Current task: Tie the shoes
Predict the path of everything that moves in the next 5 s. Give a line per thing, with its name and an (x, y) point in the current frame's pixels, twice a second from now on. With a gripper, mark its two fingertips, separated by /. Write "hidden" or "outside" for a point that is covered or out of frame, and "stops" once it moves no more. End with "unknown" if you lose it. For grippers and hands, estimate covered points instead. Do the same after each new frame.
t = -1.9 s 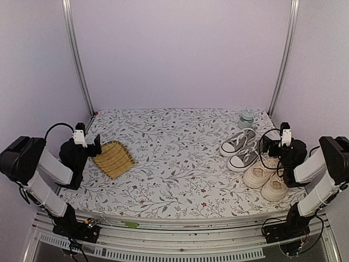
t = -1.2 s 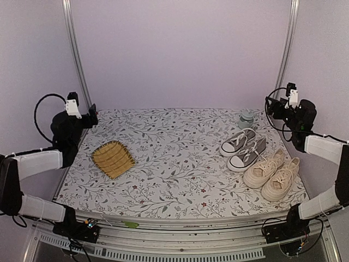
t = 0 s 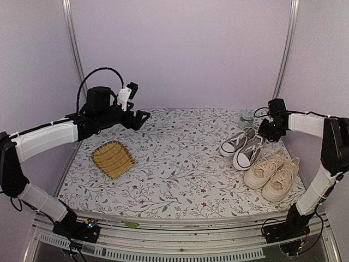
grey sneaker with white laces: (249, 153) (216, 125) (199, 133) (197, 130) (197, 129) (198, 129) (199, 134) (190, 165) stops
robot's left gripper: (134, 106)/(150, 116) (151, 113)/(158, 133) (172, 129)/(176, 142) (174, 128)/(180, 146) (174, 136)/(173, 161) (181, 136)/(185, 149) (172, 134)/(172, 134) (149, 134)/(149, 134) (147, 139)/(147, 139) stops
robot's right gripper: (263, 134)/(263, 134) (210, 95)/(211, 95) (184, 102)/(184, 102) (183, 99)/(183, 99) (184, 99)/(184, 99) (184, 98)/(185, 98) (196, 100)/(197, 100) (187, 140)/(192, 140) (196, 137)/(214, 134) (218, 173)/(226, 171) (225, 174)/(225, 174)

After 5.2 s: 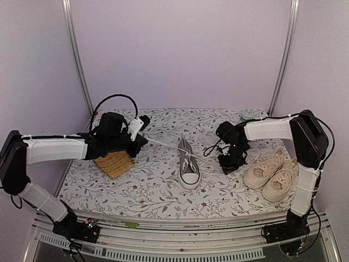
robot's left gripper: (147, 141)/(147, 141) (149, 145)/(149, 145) (150, 145)/(150, 145) (154, 151)/(154, 151) (160, 153)/(160, 153) (165, 141)/(165, 142) (176, 121)/(177, 122) (184, 122)/(184, 122) (186, 121)/(186, 121) (186, 121)/(186, 121) (184, 118)/(189, 126)
robot's right gripper: (227, 173)/(227, 173) (225, 152)/(225, 152) (213, 142)/(213, 142) (207, 135)/(207, 135) (181, 139)/(181, 139) (185, 136)/(188, 133) (190, 133)/(194, 128) (185, 129)/(187, 124) (183, 131)/(183, 128) stops

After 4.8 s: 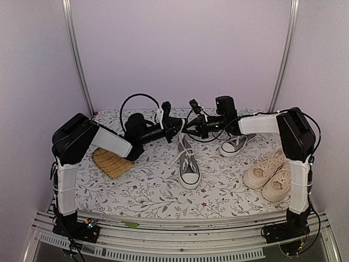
robot's left gripper: (187, 121)/(187, 121) (178, 123)/(184, 131) (177, 138)/(182, 150) (182, 145)/(186, 153) (180, 148)/(184, 156) (178, 150)/(181, 158) (180, 156)/(181, 157) (179, 151)/(179, 151) (182, 147)/(182, 147) (186, 149)/(186, 149) (184, 147)/(184, 147)
robot's right gripper: (182, 131)/(182, 131) (191, 129)/(191, 129) (194, 134)/(194, 134) (193, 138)/(193, 138) (192, 143)/(192, 143) (192, 146)/(192, 146) (192, 144)/(192, 144) (193, 142)/(193, 142) (193, 139)/(193, 139) (194, 143)/(194, 143) (191, 142)/(191, 142)

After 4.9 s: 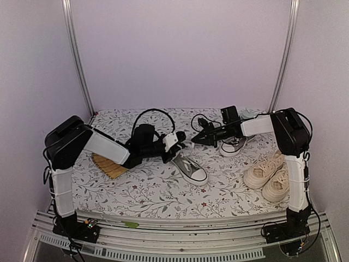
robot's left gripper: (184, 147)/(184, 147) (182, 149)/(182, 149) (181, 148)/(181, 148) (181, 150)/(181, 150) (177, 148)/(177, 149) (176, 148)/(176, 148) (176, 148)/(176, 148) (175, 148)/(175, 148) (174, 150)/(174, 150) (166, 150)/(170, 164) (167, 160)/(169, 170)
robot's right gripper: (192, 141)/(192, 141) (186, 147)/(186, 147) (186, 146)/(187, 147) (189, 154)/(192, 158) (198, 140)/(201, 142) (185, 148)/(188, 149) (185, 155)/(187, 155) (185, 156)/(185, 156) (189, 156)/(189, 156) (193, 158)/(193, 158) (194, 159)/(194, 159)

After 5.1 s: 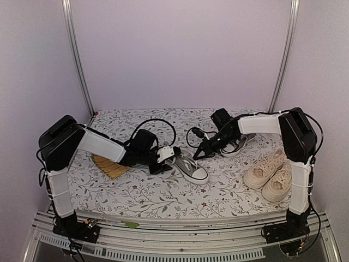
robot's left gripper: (169, 159)/(171, 169) (167, 163)/(167, 163) (140, 152)/(140, 152) (126, 153)/(126, 153) (148, 161)/(148, 161) (168, 167)/(168, 167) (165, 159)/(165, 159) (138, 156)/(138, 156) (129, 154)/(129, 154) (132, 153)/(132, 153) (151, 143)/(151, 143)
robot's right gripper: (195, 158)/(195, 158) (204, 151)/(204, 151) (235, 152)/(235, 152) (243, 157)/(243, 157) (216, 153)/(216, 153) (199, 169)/(199, 169) (198, 160)/(198, 160) (239, 147)/(239, 147) (244, 159)/(244, 159) (223, 151)/(223, 151) (200, 167)/(200, 167)

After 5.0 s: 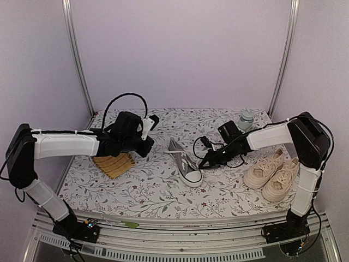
robot's left gripper: (152, 142)/(152, 142) (156, 134)/(156, 134) (163, 128)/(163, 128) (168, 125)/(168, 125) (169, 122)/(169, 122) (167, 136)/(167, 136) (178, 162)/(183, 175) (166, 134)/(170, 145) (180, 135)/(181, 142) (180, 141)/(180, 141) (181, 142)/(181, 142)
robot's right gripper: (200, 167)/(200, 167) (196, 168)/(196, 168) (205, 163)/(212, 163) (175, 144)/(180, 138) (176, 140)/(179, 137) (181, 136)/(181, 136) (183, 139)/(183, 139) (184, 139)/(184, 139) (184, 139)/(184, 139) (183, 140)/(184, 139) (201, 147)/(207, 144)

